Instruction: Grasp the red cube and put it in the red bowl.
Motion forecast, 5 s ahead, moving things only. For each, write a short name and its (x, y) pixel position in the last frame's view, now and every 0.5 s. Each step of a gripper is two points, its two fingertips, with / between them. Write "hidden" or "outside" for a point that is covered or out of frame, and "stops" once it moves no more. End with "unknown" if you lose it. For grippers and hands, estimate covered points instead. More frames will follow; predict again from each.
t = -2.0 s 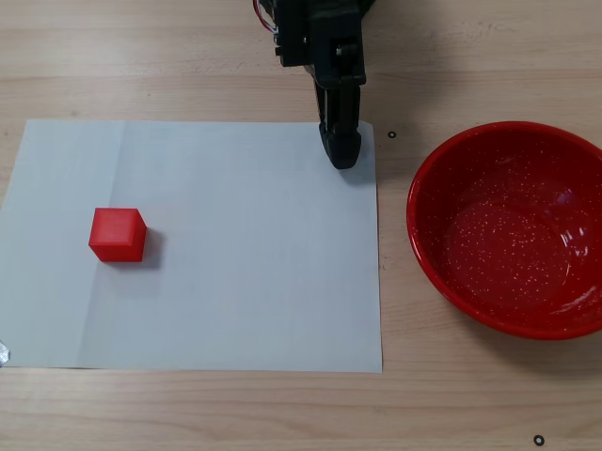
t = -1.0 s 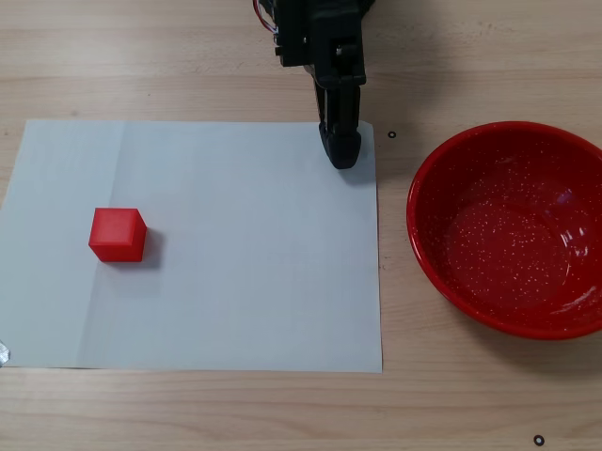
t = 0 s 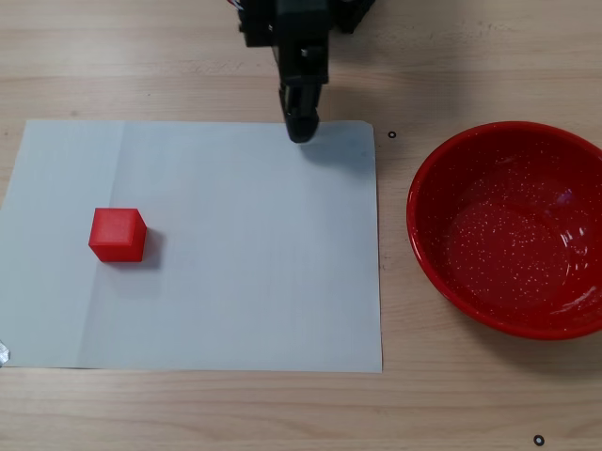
black robot gripper: (301, 140)/(300, 133) (264, 129)/(264, 121) (214, 140)/(216, 132) (164, 168)/(168, 157) (119, 197)/(126, 182) (102, 243)/(119, 184) (91, 275)/(115, 179) (100, 289)/(122, 186) (103, 299)/(123, 197) (104, 303)/(124, 201) (106, 308)/(125, 205)

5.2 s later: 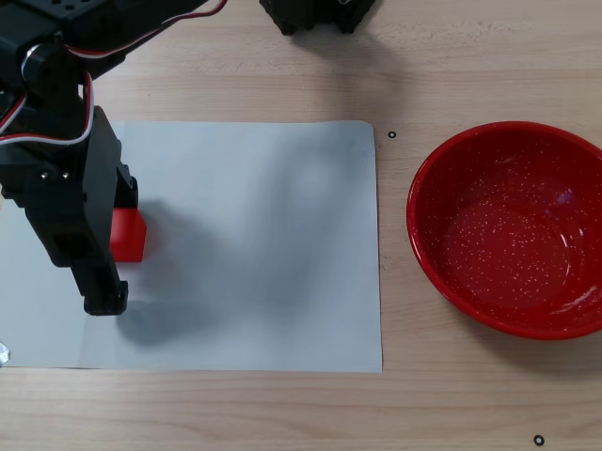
red cube: (119, 235) (120, 248) (110, 246) (148, 197) (199, 160) (300, 155) (425, 160) (493, 190) (522, 237) (540, 265) (540, 265)
black robot gripper: (106, 309)/(125, 207) (111, 287)/(124, 220) (101, 285)/(114, 217) (145, 236)/(150, 168) (201, 198)/(198, 131) (317, 191)/(287, 125) (453, 192)/(399, 143) (517, 191)/(460, 158) (536, 190)/(488, 165) (531, 174)/(496, 158) (467, 139)/(447, 129)

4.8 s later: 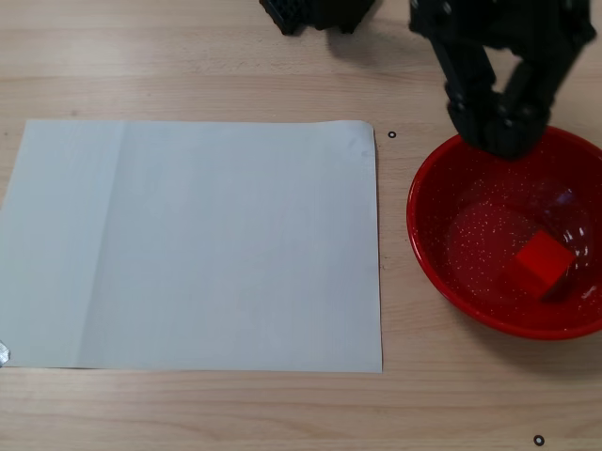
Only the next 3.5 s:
black robot gripper: (506, 152)/(483, 142) (407, 119)/(391, 110) (353, 120)/(344, 111) (346, 147)/(340, 137) (345, 177)/(340, 168) (338, 171)/(336, 163) stops

